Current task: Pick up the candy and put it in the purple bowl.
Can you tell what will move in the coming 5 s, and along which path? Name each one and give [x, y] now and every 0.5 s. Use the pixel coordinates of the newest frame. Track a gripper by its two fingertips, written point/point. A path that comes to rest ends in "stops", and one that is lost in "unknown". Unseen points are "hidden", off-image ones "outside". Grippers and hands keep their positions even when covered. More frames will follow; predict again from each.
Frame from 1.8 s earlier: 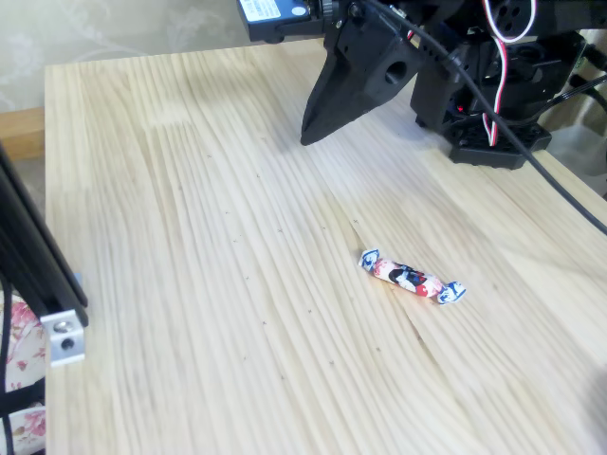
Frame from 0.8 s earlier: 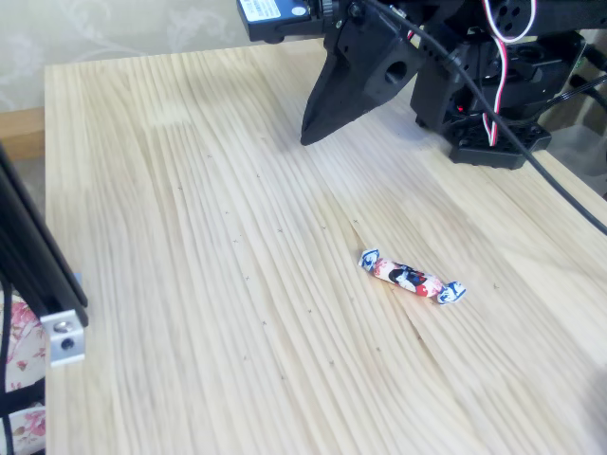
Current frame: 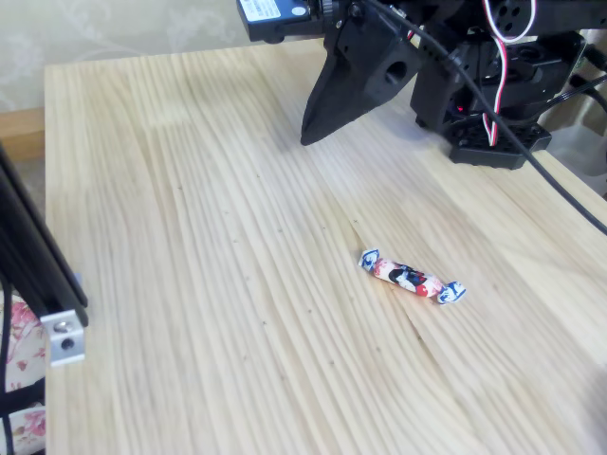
black robot gripper: [303, 139]/[304, 144] [303, 139]/[304, 144] [303, 139]/[304, 144] [302, 139]/[304, 143] [300, 136]/[302, 141] [302, 139]/[304, 143] [304, 141]/[306, 146] [304, 146]/[306, 151] [326, 153]/[329, 159] [362, 161]/[366, 168] [397, 177]/[402, 183]

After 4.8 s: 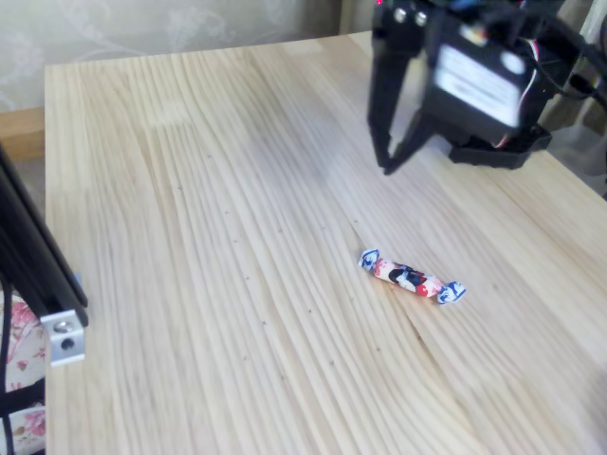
black robot gripper: [383, 166]/[388, 173] [417, 194]/[424, 197] [452, 223]/[460, 221] [474, 248]/[485, 242] [449, 263]/[461, 250] [425, 277]/[437, 259] [404, 290]/[418, 267] [401, 297]/[416, 268] [398, 304]/[414, 270] [396, 307]/[412, 271] [400, 296]/[412, 272]

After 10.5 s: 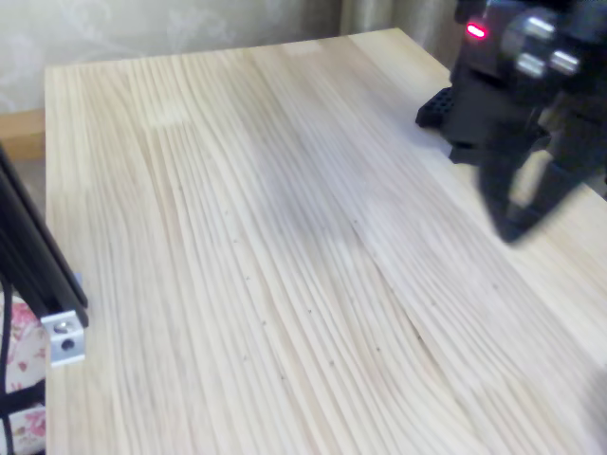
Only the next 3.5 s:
black robot gripper: [506, 239]/[512, 244] [429, 191]/[433, 197] [351, 143]/[353, 150] [320, 126]/[322, 133] [320, 130]/[322, 136] stops

